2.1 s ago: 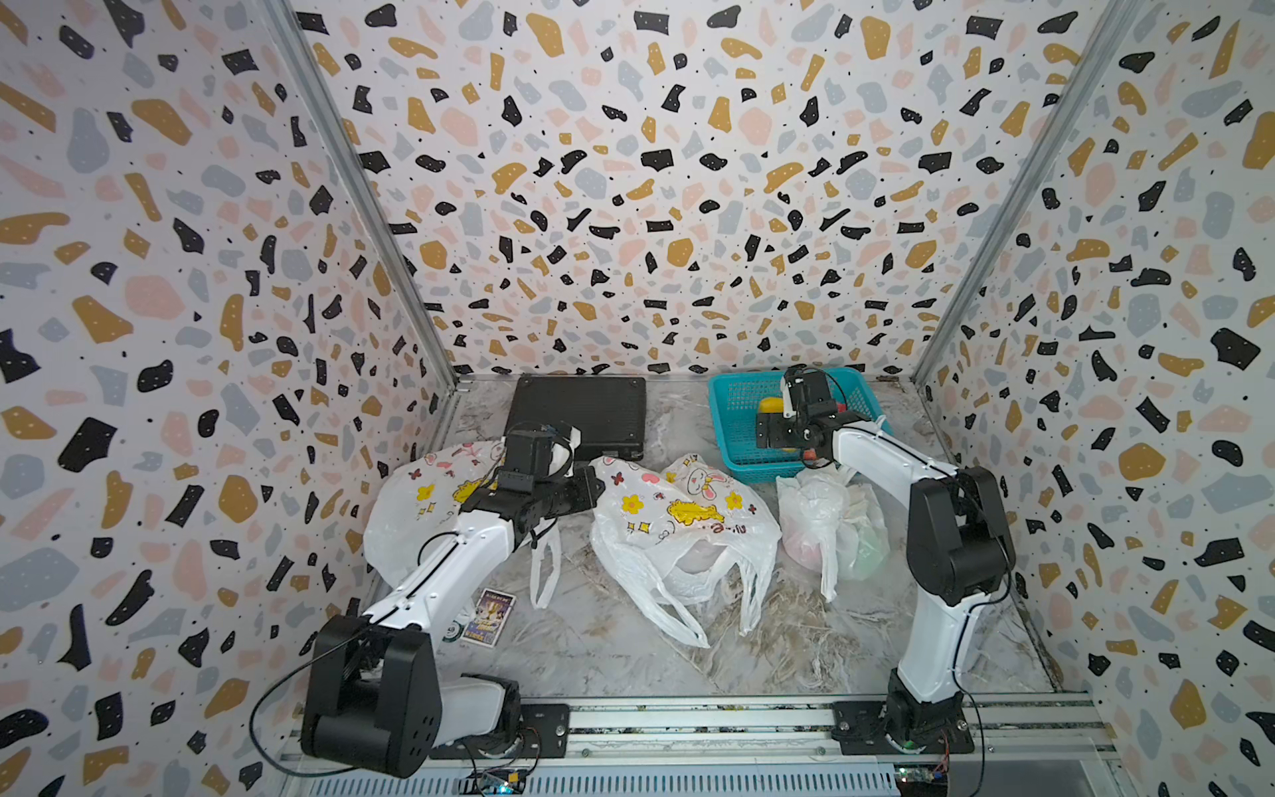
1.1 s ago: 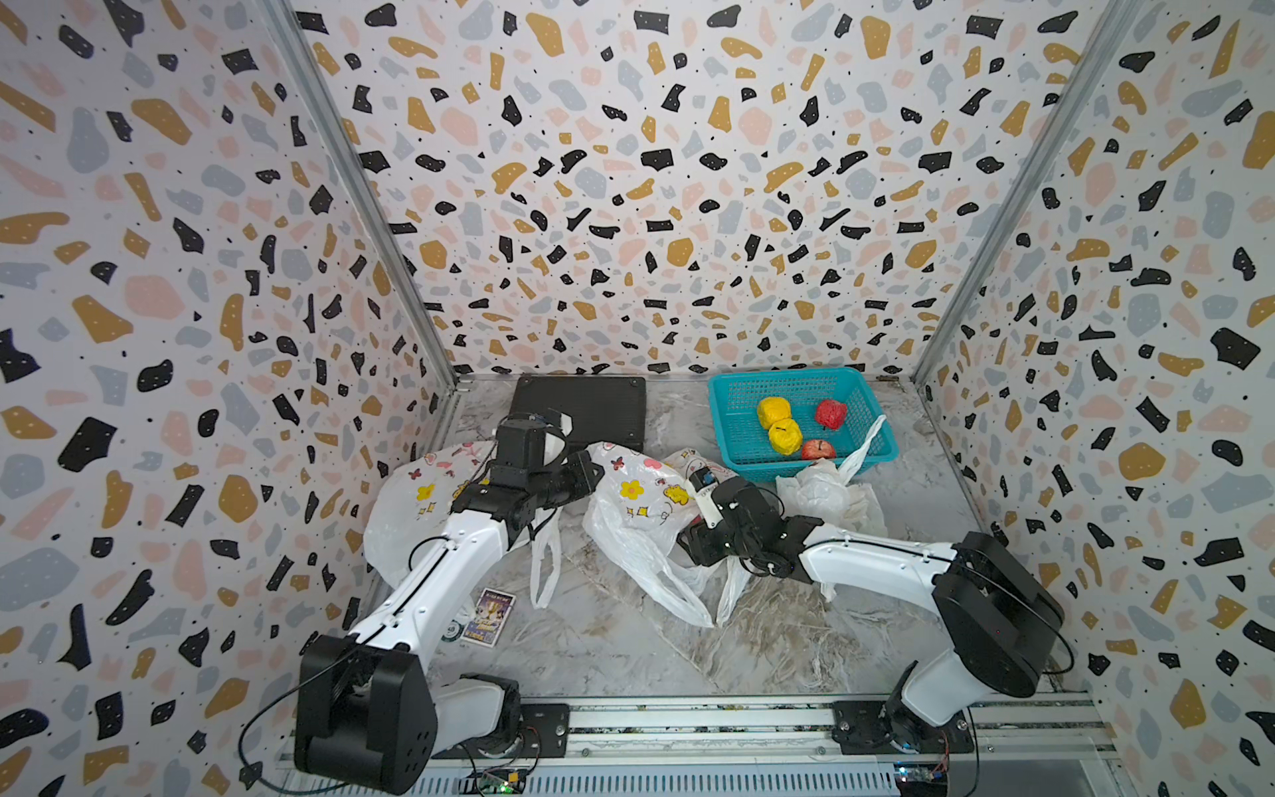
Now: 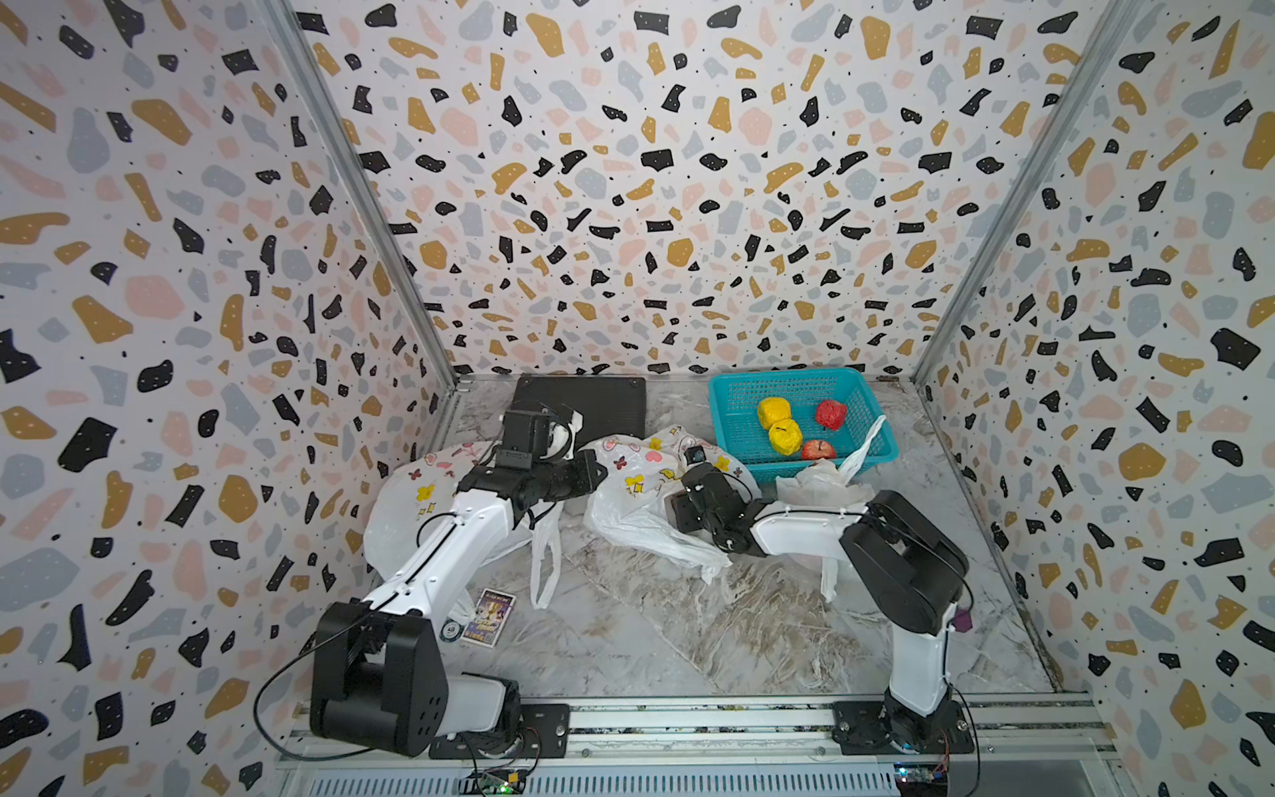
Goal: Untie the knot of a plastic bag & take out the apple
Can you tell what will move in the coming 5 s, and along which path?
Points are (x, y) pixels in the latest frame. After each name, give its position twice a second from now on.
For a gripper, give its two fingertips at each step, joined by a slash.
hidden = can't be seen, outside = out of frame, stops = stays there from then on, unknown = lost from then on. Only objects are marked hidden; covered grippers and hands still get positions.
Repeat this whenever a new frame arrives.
white printed plastic bag: (663, 496) (645, 503) (643, 509) (645, 510) (647, 510) (643, 506) (648, 533) (646, 537) (643, 535) (632, 526) (609, 513)
red apple: hidden (683, 558) (734, 468) (751, 433) stops
green apple: hidden hidden hidden hidden hidden hidden (651, 578) (651, 572) (657, 567) (669, 540) (689, 488)
left gripper: (606, 468)/(604, 476) (594, 460)/(592, 468) (590, 455)/(588, 463) (592, 456)/(590, 464) (593, 456)/(591, 464) (594, 462)/(592, 470) (589, 476)/(587, 484) (588, 478)/(586, 486) (588, 479)/(586, 487) (573, 481)/(571, 489) (534, 477)/(534, 487)
right gripper: (671, 496)/(669, 516) (693, 527)/(675, 559) (748, 458)/(722, 482) (748, 419)/(743, 443) (716, 486)/(709, 501) (703, 490)/(699, 498) (728, 522)/(724, 531) (712, 551)/(711, 574) (673, 561)/(658, 585) (673, 527)/(658, 548) (711, 473)/(691, 494)

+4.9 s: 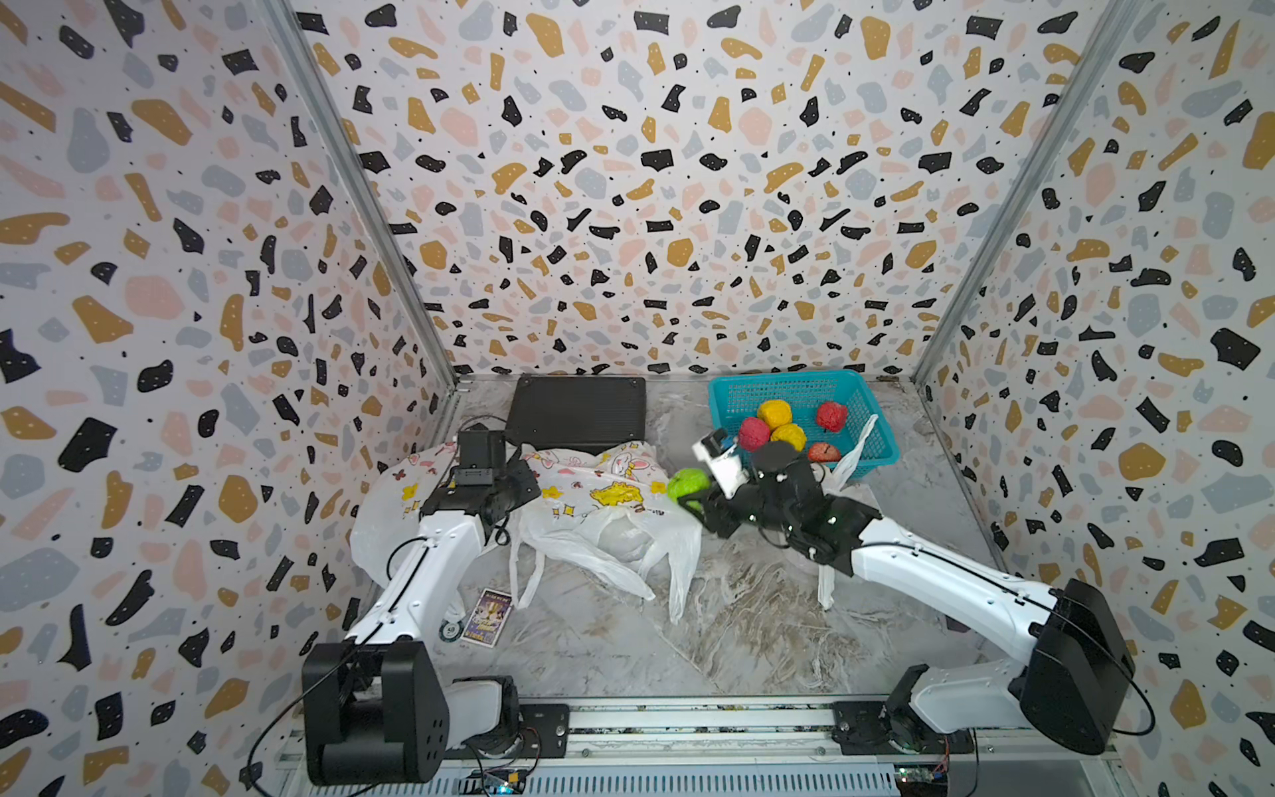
white printed plastic bag: (606, 510) (630, 532) (621, 537) (613, 541) (599, 529) (543, 454) (565, 453) (581, 453) stops
white knotted plastic bag: (831, 524) (831, 524) (773, 527) (718, 530) (704, 532) (691, 536) stops
green apple: (689, 488) hidden hidden (809, 424) stops
left gripper: (538, 484)/(536, 492) (508, 430)/(524, 458) (562, 464)/(571, 491) (611, 495)/(614, 520) (594, 482)/(594, 492) (516, 449)/(518, 459) (582, 484)/(581, 503) (645, 515)/(642, 540) (677, 523)/(672, 542) (646, 522)/(644, 532) (627, 524)/(624, 534)
right gripper: (703, 482)/(679, 502) (765, 422)/(767, 448) (739, 478)/(738, 495) (714, 530)/(711, 538) (704, 528)/(700, 536) (688, 531)/(684, 539) (704, 545)/(700, 553) (718, 553)/(714, 561) (729, 540)/(725, 548) (759, 526)/(759, 538) (772, 522)/(778, 541)

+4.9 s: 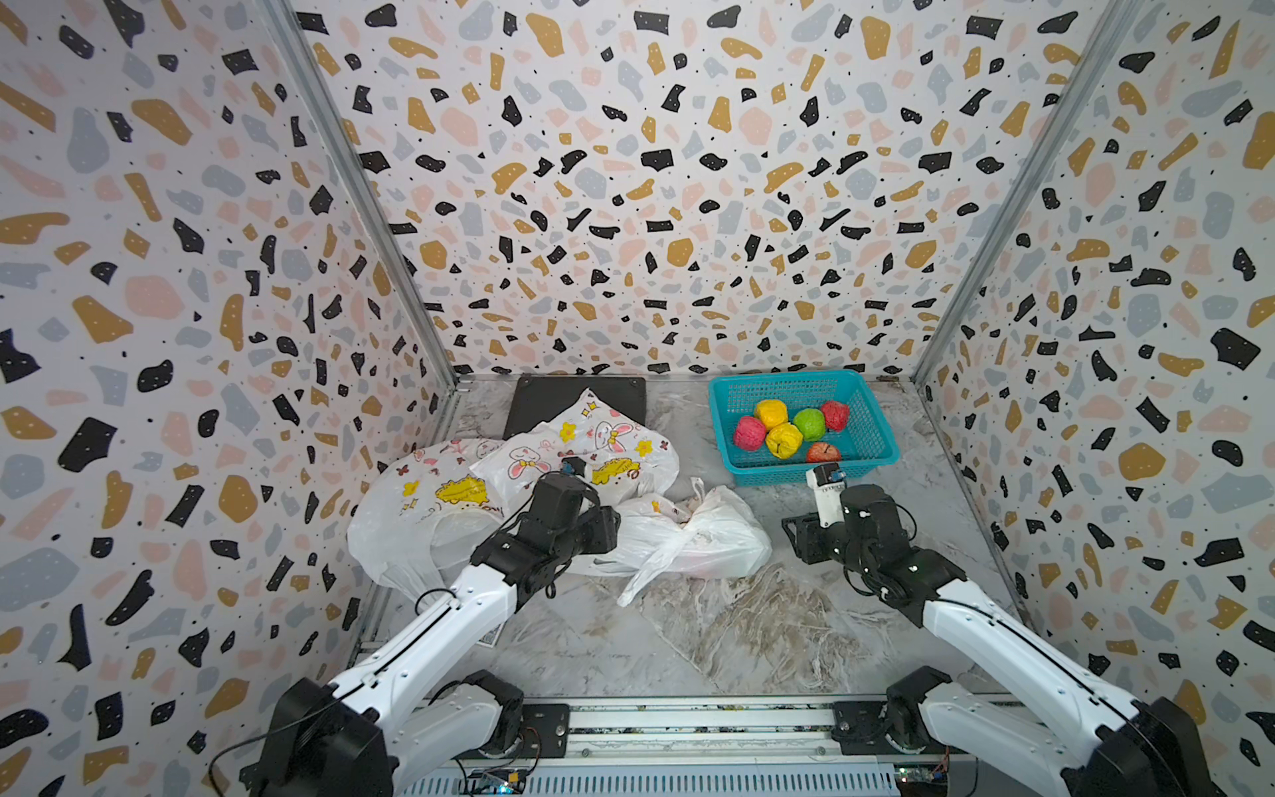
white knotted plastic bag: (693, 536) (692, 537) (693, 536) (697, 538) (702, 536) (707, 530) (707, 538) (689, 492) (686, 510) (682, 534) (677, 534)
left gripper: (620, 522)/(618, 532) (646, 530)/(643, 539) (644, 527)/(640, 537) (648, 519)/(644, 529) (665, 525)/(661, 533) (619, 508)/(617, 516) (626, 506)/(624, 514) (598, 473)/(598, 483) (596, 496)/(595, 505) (604, 512)/(602, 520) (613, 499)/(611, 507)
right gripper: (785, 520)/(793, 542) (739, 526)/(738, 537) (743, 513)/(741, 521) (757, 507)/(755, 515) (761, 504)/(759, 512) (792, 499)/(795, 510) (737, 512)/(757, 542) (766, 455)/(770, 469) (784, 480)/(783, 488) (751, 517)/(744, 532) (708, 519)/(700, 533)

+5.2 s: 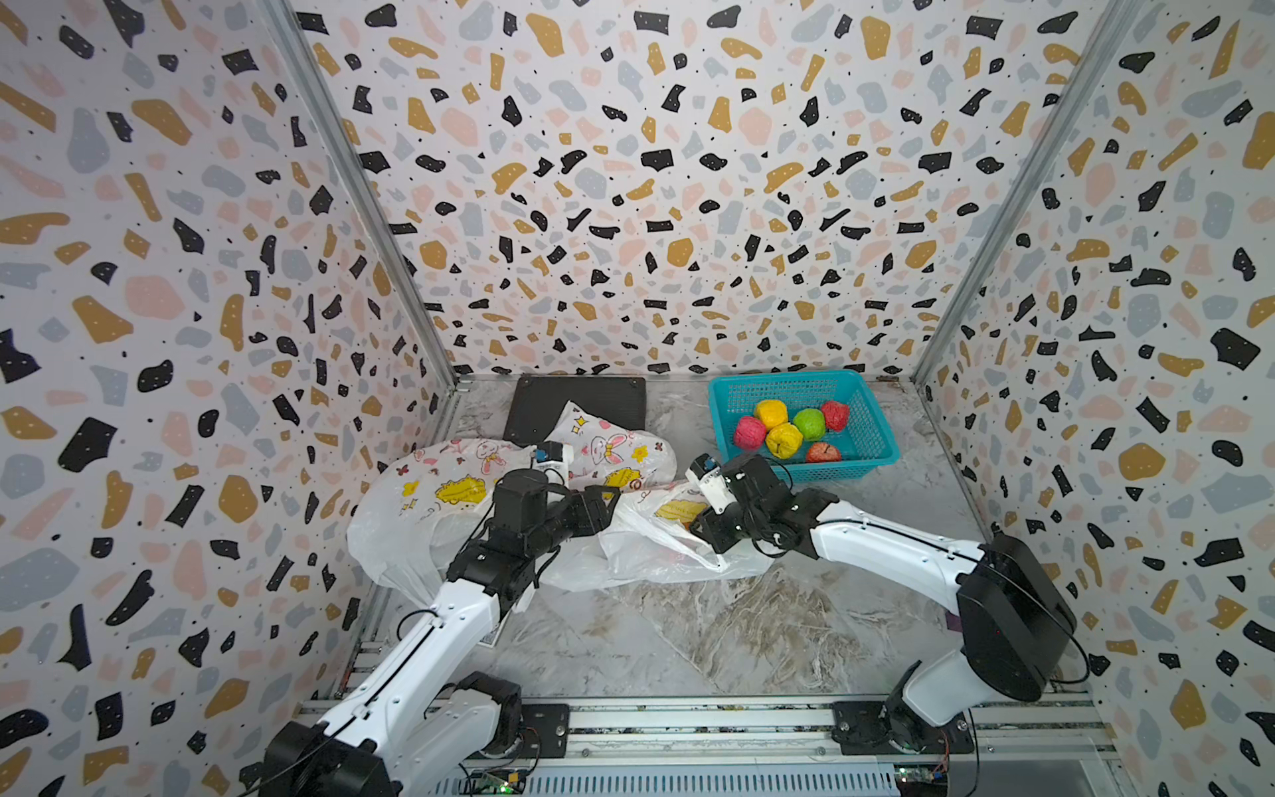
white printed plastic bag: (576, 464) (576, 464) (576, 464) (576, 464) (576, 464) (575, 467) (570, 476) (563, 488) (557, 481) stops
yellow apple: hidden hidden hidden hidden hidden hidden hidden (689, 500) hidden (673, 528) (669, 530)
left gripper: (618, 494)/(616, 502) (614, 494)/(612, 502) (635, 510)/(634, 518) (647, 517)/(645, 525) (650, 508)/(648, 516) (665, 497)/(662, 505) (679, 482)/(675, 490) (686, 462)/(682, 470) (683, 512)/(677, 522) (673, 520)/(667, 530) (665, 522)/(659, 532)
right gripper: (697, 518)/(691, 528) (723, 564)/(719, 572) (733, 530)/(725, 540) (716, 530)/(711, 540) (738, 573)/(733, 583) (751, 562)/(742, 573) (742, 531)/(728, 543) (733, 522)/(717, 536) (728, 542)/(712, 558) (695, 542)/(683, 556) (697, 555)/(684, 568)

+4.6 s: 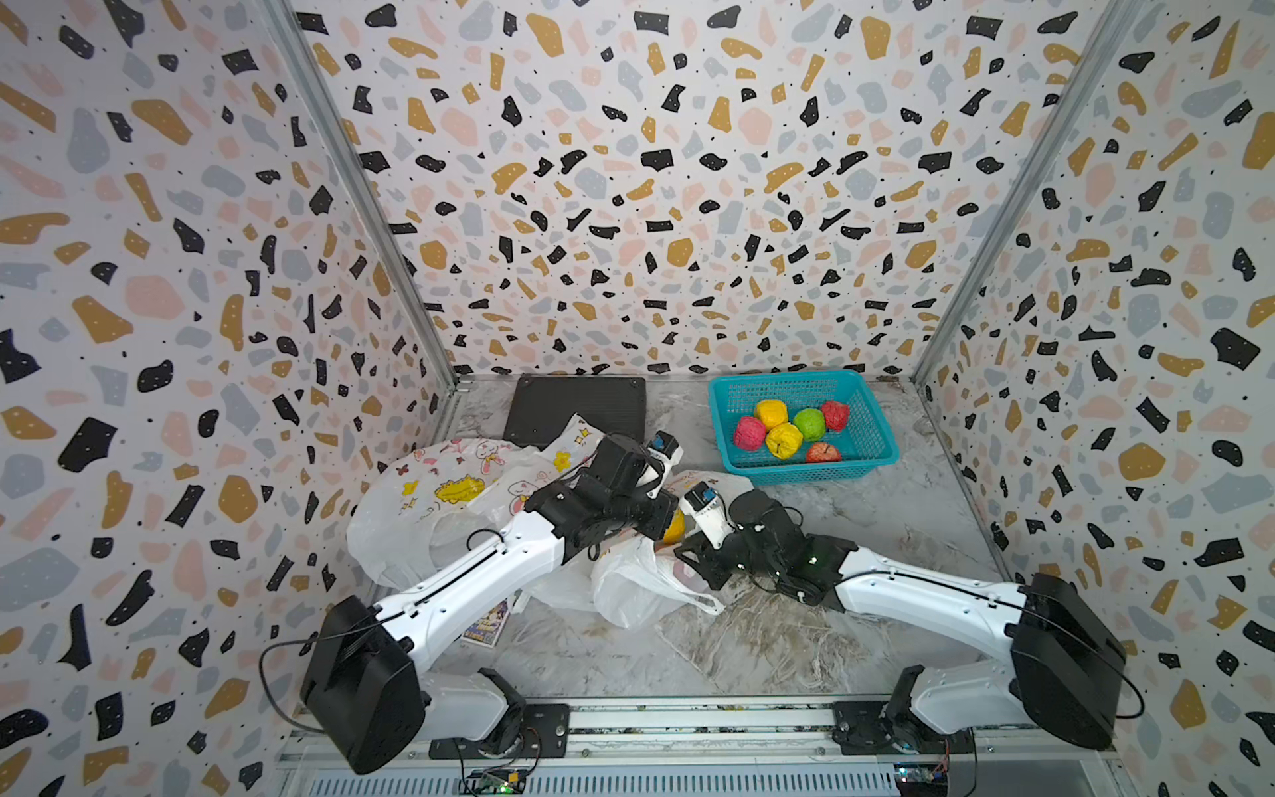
red apple: hidden hidden (665, 559) (663, 556) (655, 548) (651, 550) (651, 544) (651, 535) (660, 526) (683, 512) hidden
yellow apple: (673, 528) (668, 530) (664, 532) (665, 532) hidden (643, 528) (643, 528) hidden hidden (657, 506) (657, 508)
left gripper: (671, 518)/(665, 528) (664, 524)/(658, 534) (658, 528)/(652, 538) (660, 528)/(654, 538) (651, 527)/(646, 537) (636, 521)/(632, 531) stops
right gripper: (687, 540)/(675, 554) (700, 559)/(686, 572) (702, 570)/(689, 583) (672, 555)/(659, 570) (665, 555)/(654, 572) (676, 565)/(662, 574) (656, 539)/(643, 558) (656, 526)/(643, 544) (672, 515)/(654, 534) (703, 504)/(675, 526) (768, 416)/(759, 437)

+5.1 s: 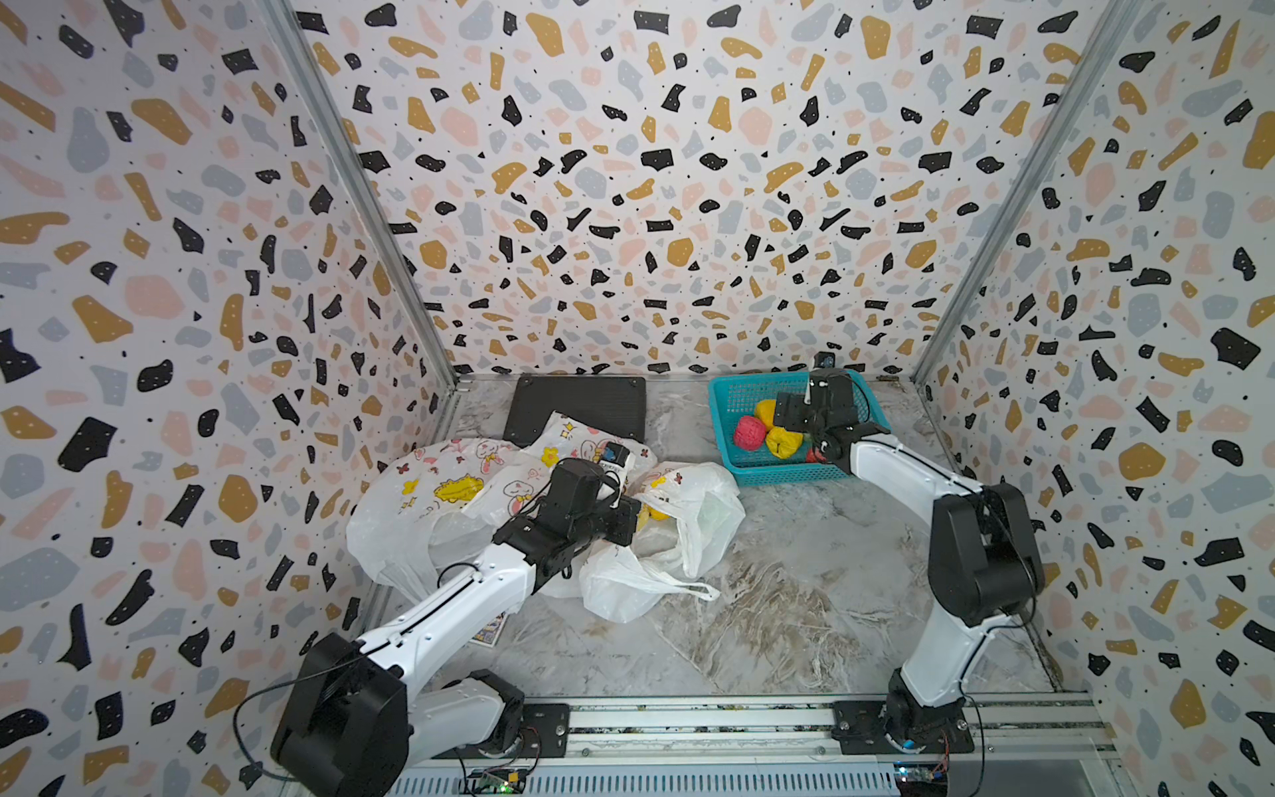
white knotted plastic bag: (661, 538) (661, 538) (662, 533) (663, 529) (660, 532) (660, 530) (665, 528) (667, 531) (665, 527) (679, 520) (687, 518)
yellow apple: (657, 508) (657, 508) hidden hidden hidden (707, 458) (777, 404) (828, 387) (843, 389) stops
right gripper: (781, 398)/(777, 420) (733, 492)/(717, 506) (697, 492)/(684, 508) (661, 492)/(650, 510) (675, 483)/(655, 503) (724, 449)/(696, 470) (760, 430)/(747, 452) (739, 469)/(730, 485) (721, 473)/(713, 481) (759, 505)/(751, 513) (722, 542)/(711, 557)

